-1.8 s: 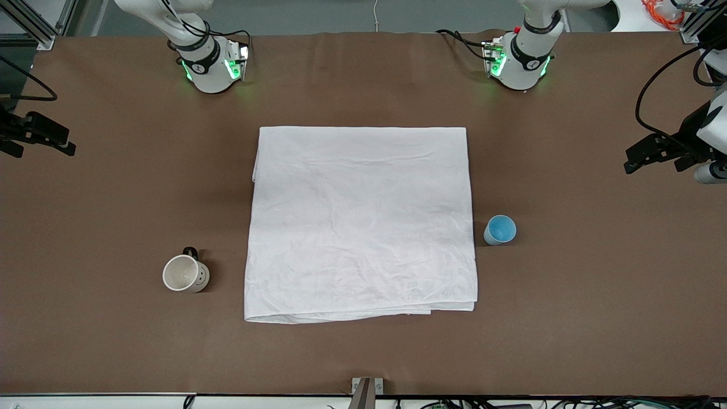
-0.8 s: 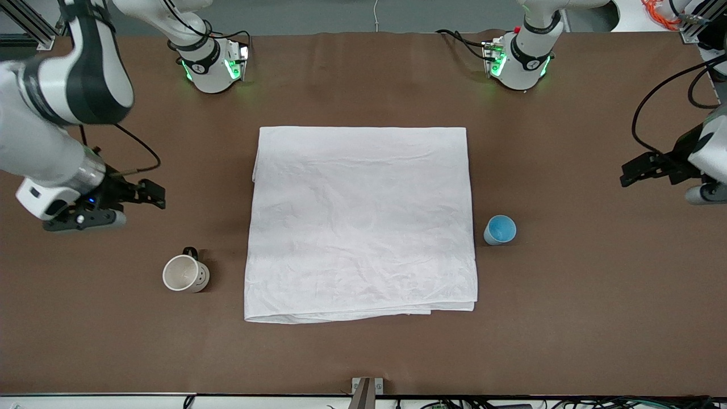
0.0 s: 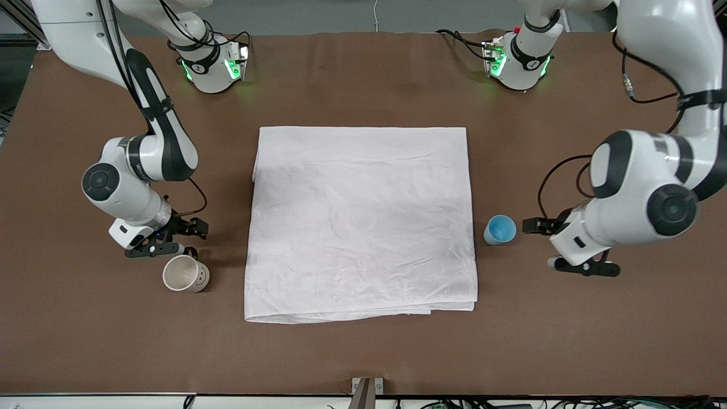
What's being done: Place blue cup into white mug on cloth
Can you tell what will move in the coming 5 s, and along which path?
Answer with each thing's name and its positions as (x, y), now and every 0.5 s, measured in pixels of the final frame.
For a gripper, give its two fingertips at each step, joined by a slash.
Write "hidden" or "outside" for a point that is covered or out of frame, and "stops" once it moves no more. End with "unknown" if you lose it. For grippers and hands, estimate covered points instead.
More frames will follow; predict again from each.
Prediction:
white mug with black handle: (186, 273) (186, 273) (187, 274) (187, 276) (188, 277) (194, 274) (263, 250) (338, 221) (357, 209) stops
blue cup: (500, 229) (500, 229) hidden hidden hidden hidden hidden hidden hidden (476, 234) (453, 226)
robot's left gripper: (527, 230)/(563, 234) (484, 232)/(517, 235) (477, 229)/(509, 230) (474, 230)/(503, 231) (478, 229)/(496, 230) (480, 229)/(494, 230) (487, 229)/(489, 230) (495, 235)/(496, 235) (505, 237)/(507, 237) (472, 234)/(474, 234) (437, 224)/(438, 224)
robot's right gripper: (171, 240)/(202, 236) (178, 248)/(209, 245) (175, 257)/(206, 253) (171, 259)/(199, 256) (184, 259)/(191, 258) (185, 253)/(191, 253) (268, 230)/(275, 230) (349, 196)/(355, 197) (347, 191)/(364, 192) (326, 180)/(358, 183) (190, 166)/(230, 169)

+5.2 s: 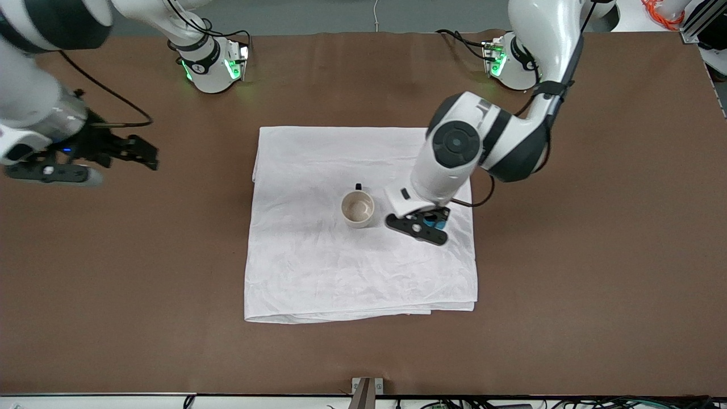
blue cup: (432, 219) (388, 205) (374, 199) (366, 195) (363, 196) (360, 200) (358, 204) stops
robot's left gripper: (410, 216)/(411, 217) (372, 199)/(373, 199) (358, 190)/(359, 191) (352, 185)/(353, 186) (350, 186)/(351, 187) (350, 197)/(350, 198) (342, 194)/(355, 205) (373, 200)/(402, 216) (498, 230)/(540, 236) (596, 231)/(641, 229) (636, 204)/(683, 199)
robot's right gripper: (106, 163)/(149, 166) (53, 154)/(100, 158) (54, 155)/(101, 159) (38, 157)/(83, 158) (35, 151)/(81, 152) (39, 150)/(85, 151) (40, 150)/(86, 151) (43, 149)/(91, 147) (42, 144)/(90, 143) (44, 144)/(91, 142) (48, 144)/(95, 142)

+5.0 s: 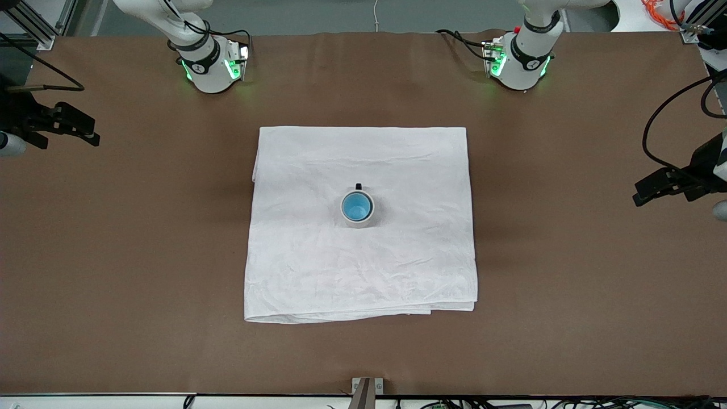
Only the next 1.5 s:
robot's left gripper: (637, 202)/(684, 197) (629, 191)/(675, 189) (632, 188)/(678, 186) (631, 182)/(677, 180)

